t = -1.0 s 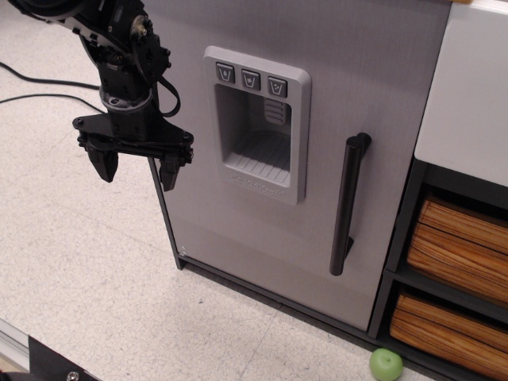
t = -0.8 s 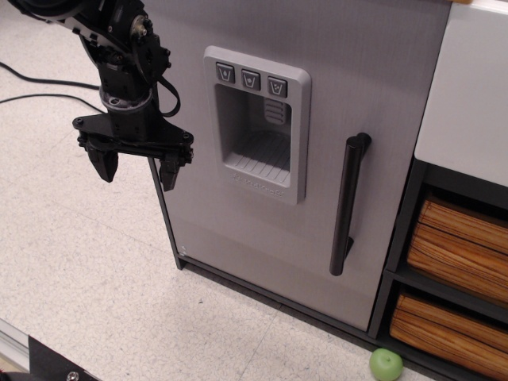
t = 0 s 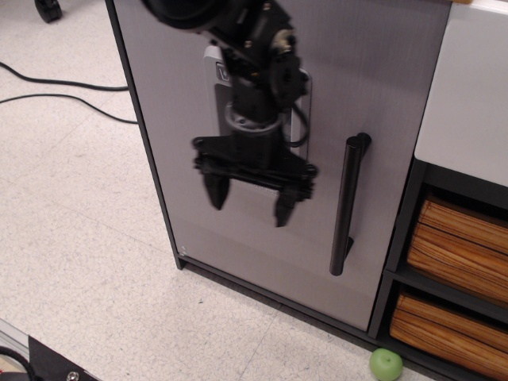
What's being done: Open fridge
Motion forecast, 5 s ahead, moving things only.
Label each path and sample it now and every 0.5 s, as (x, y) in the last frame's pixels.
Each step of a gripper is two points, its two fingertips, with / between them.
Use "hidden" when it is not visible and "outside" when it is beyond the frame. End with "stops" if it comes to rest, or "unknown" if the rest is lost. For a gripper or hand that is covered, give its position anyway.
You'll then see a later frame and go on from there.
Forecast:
grey fridge door with black handle: (278, 145) (278, 145) (278, 145) (278, 145) (265, 157) (256, 163) (246, 168) (246, 168) (246, 168) (243, 169) (225, 175)
black robot gripper: (218, 210)/(279, 226) (289, 182)/(351, 205) (323, 149)/(382, 171) (336, 156)/(365, 167) (295, 194)/(313, 208) (251, 243)/(294, 266) (207, 292)/(275, 325) (322, 321)/(388, 360) (379, 287)/(446, 321) (346, 229)/(410, 257) (304, 206)/(368, 230)

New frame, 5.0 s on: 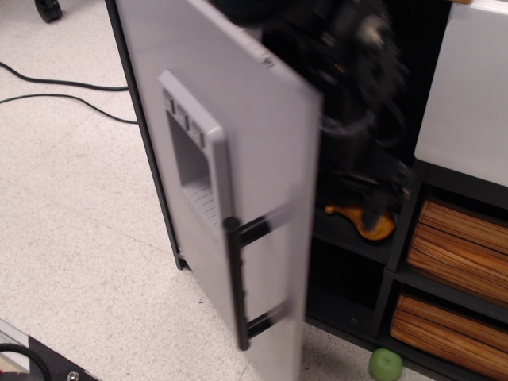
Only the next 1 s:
grey fridge door with black handle: (225, 175) (165, 191) (105, 208)
black robot gripper: (304, 206)/(368, 230) (202, 217)/(266, 241) (99, 227)/(164, 251)

